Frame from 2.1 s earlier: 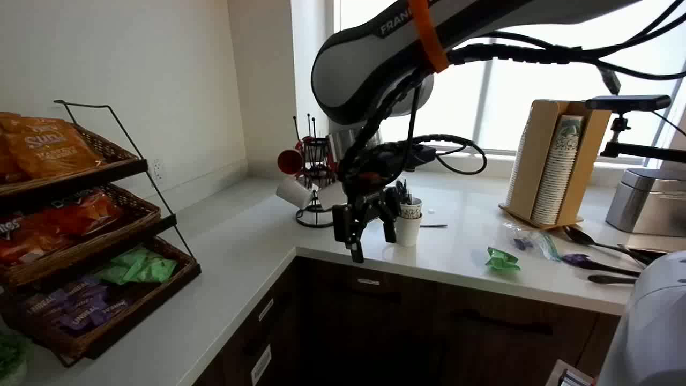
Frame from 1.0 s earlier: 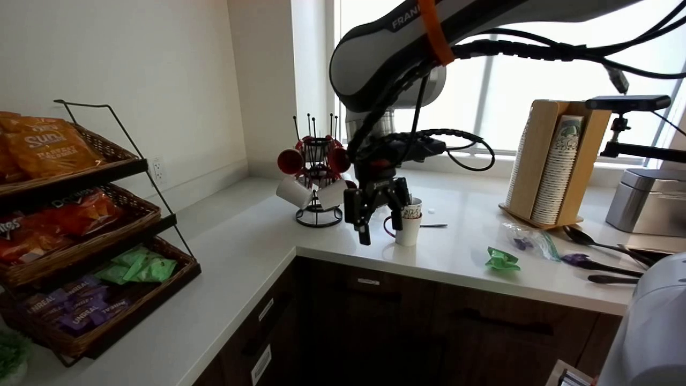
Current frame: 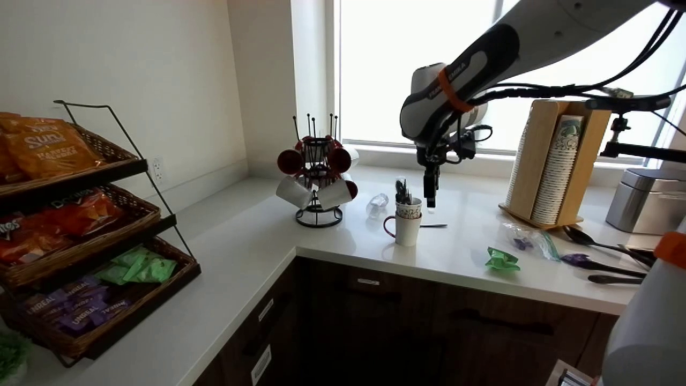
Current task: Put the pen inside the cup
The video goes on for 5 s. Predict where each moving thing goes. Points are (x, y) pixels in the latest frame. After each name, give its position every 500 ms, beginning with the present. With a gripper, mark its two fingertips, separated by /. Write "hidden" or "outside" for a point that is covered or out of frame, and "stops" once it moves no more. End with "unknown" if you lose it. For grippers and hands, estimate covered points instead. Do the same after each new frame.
gripper: (435, 190)/(432, 206) (435, 188)/(431, 206) (434, 180)/(434, 198) (435, 190)/(438, 206) (432, 202)/(438, 217) (433, 207)/(438, 222) (431, 210)/(437, 224) (428, 216)/(434, 230) (428, 221)/(436, 233) stops

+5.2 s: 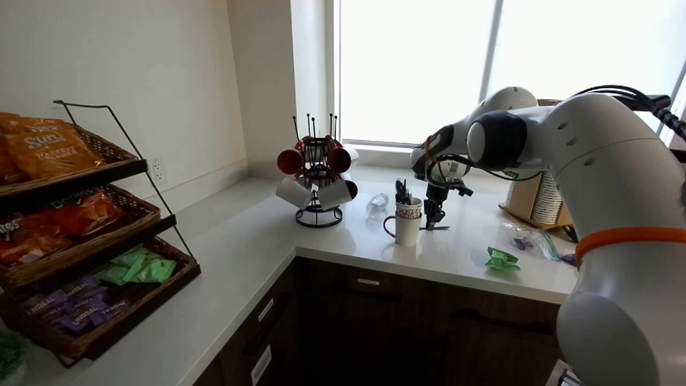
black pen-like plastic utensil: (429, 227) (430, 217) (437, 200) (434, 182) (429, 167) (427, 153) (425, 144) (424, 141) (422, 148) (419, 160) (416, 172)
gripper: (429, 228)/(432, 230) (431, 221)/(432, 223) (437, 201)/(437, 202) (437, 184)/(436, 185) (426, 166)/(425, 166) (427, 154)/(425, 153) (424, 141)/(422, 140) (425, 142)/(423, 142) (421, 149)/(419, 149) (419, 160)/(417, 159) (416, 175)/(414, 175)

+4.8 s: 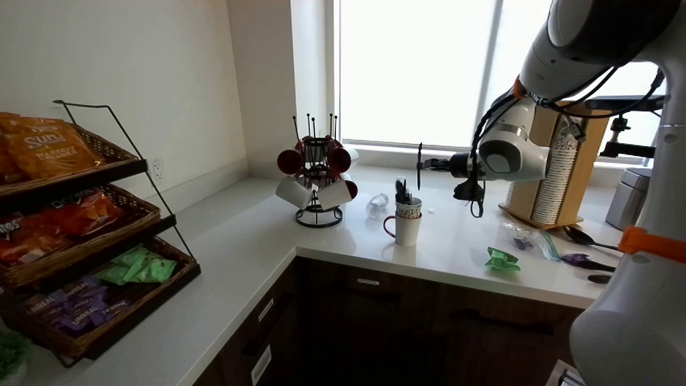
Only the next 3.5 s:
black pen-like plastic utensil: (419, 166) (413, 178) (412, 181) (414, 183) (408, 198) stops
gripper: (419, 168)/(417, 167) (412, 181)/(411, 180) (412, 183)/(410, 183) (414, 184)/(412, 185) (412, 194)/(405, 196) (420, 182)/(405, 186) (416, 172)/(402, 175) (410, 181)/(398, 186)

